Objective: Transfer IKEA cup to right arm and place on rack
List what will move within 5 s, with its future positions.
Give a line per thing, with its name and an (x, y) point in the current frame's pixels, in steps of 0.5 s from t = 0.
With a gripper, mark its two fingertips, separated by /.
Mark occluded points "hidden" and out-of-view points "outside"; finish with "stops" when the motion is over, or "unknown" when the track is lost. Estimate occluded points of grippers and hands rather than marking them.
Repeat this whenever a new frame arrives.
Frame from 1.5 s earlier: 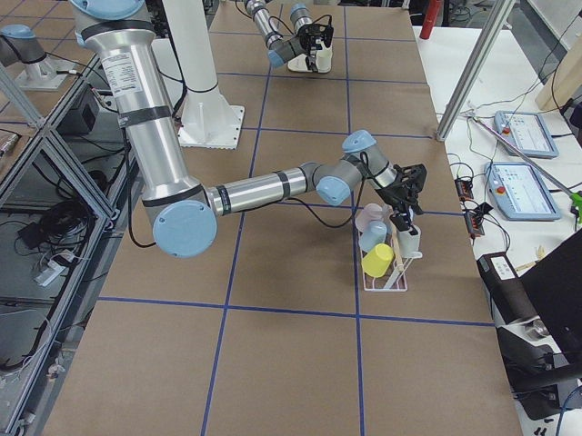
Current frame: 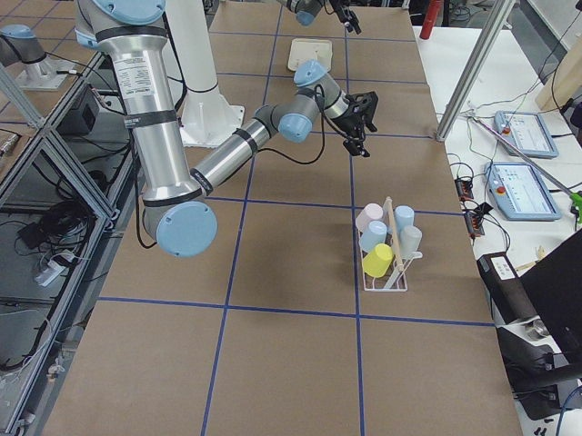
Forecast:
cream white cup: (324, 60) (324, 60) (324, 60) (324, 60) (324, 60) (324, 60) (324, 59) (326, 52) (327, 45) (327, 40) (322, 32)
robot's left gripper: (360, 33)/(352, 31) (359, 32)/(354, 38) (347, 39)/(342, 48) (338, 45)/(334, 53) (334, 45)/(330, 53) (328, 48)/(324, 54) (324, 53)/(322, 57) (324, 53)/(324, 53) (331, 40)/(330, 40) stops
robot's right gripper: (374, 133)/(368, 156) (355, 130)/(347, 153) (353, 134)/(345, 156) (351, 134)/(343, 156) (349, 135)/(342, 157) (347, 136)/(341, 157) (347, 137)/(340, 158) (347, 137)/(340, 158) (345, 117)/(337, 139) (330, 66)/(320, 91) (318, 21)/(306, 46)

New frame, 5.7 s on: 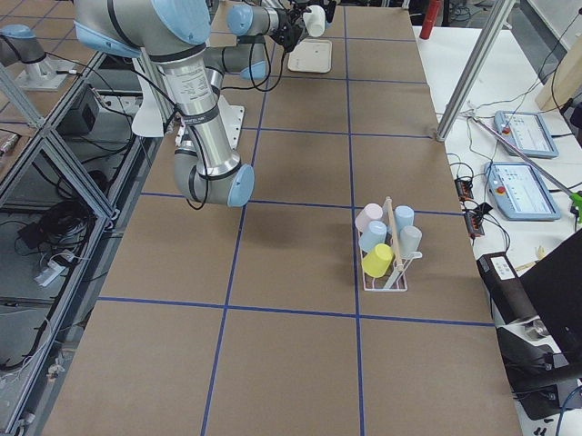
cream white cup: (315, 21) (312, 20) (309, 20) (308, 20) (308, 19) (309, 21) (333, 60) (357, 99) (382, 142) (408, 186) (433, 231)
robot's left gripper: (314, 30)/(314, 29) (307, 28)/(308, 27) (305, 26)/(306, 26) (305, 26)/(306, 25) (305, 27)/(306, 25) (305, 34)/(308, 18) (314, 35)/(319, 11) (322, 35)/(325, 12) (324, 37)/(327, 15) stops
robot's right gripper: (310, 12)/(299, 35) (312, 9)/(300, 32) (315, 10)/(303, 31) (316, 13)/(303, 34) (316, 15)/(307, 30) (317, 16)/(308, 31) (328, 44)/(321, 61) (360, 90)/(354, 108) (402, 135)/(398, 152) (430, 195)/(430, 213) (446, 225)/(447, 244)

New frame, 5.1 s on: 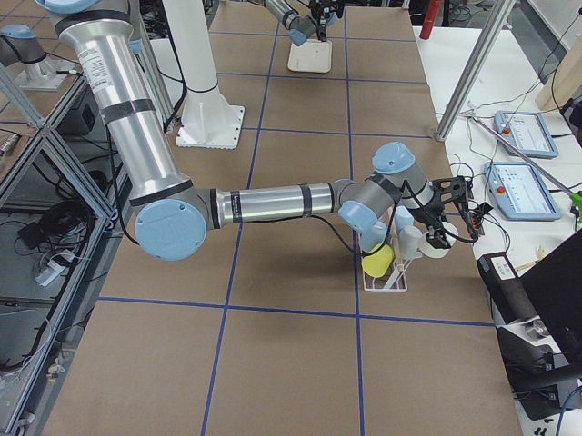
cream white cup: (438, 240) (431, 247) (424, 253) (419, 258) (415, 262) hidden hidden hidden (415, 262) stops
robot's left gripper: (325, 40)/(328, 18) (325, 40)/(327, 19) (324, 42)/(326, 21) (326, 44)/(327, 22) (344, 48)/(339, 34) (368, 28)/(362, 28) outside/(372, 5) outside outside outside outside
robot's right gripper: (446, 227)/(447, 246) (439, 234)/(439, 254) (432, 241)/(433, 260) (429, 235)/(430, 262) (427, 230)/(432, 259) (416, 256)/(428, 289) (391, 284)/(408, 317) (369, 280)/(384, 312) (364, 274)/(378, 306) (350, 278)/(362, 311) (333, 287)/(344, 320)

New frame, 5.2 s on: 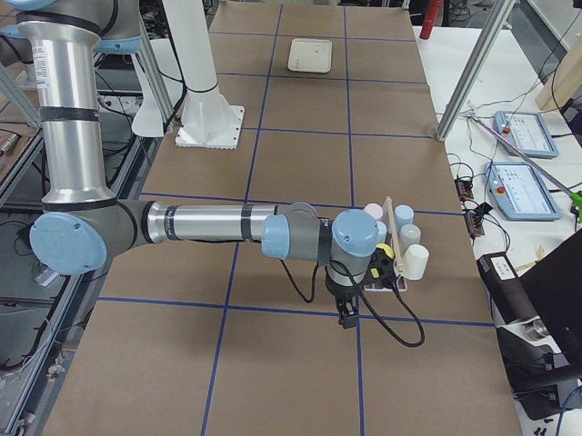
robot's right gripper: (332, 288)/(342, 321) (331, 291)/(341, 325) (326, 296)/(335, 330) (322, 294)/(331, 328) (314, 294)/(321, 327) (314, 291)/(321, 324) (312, 292)/(318, 325) (309, 294)/(315, 328) stops

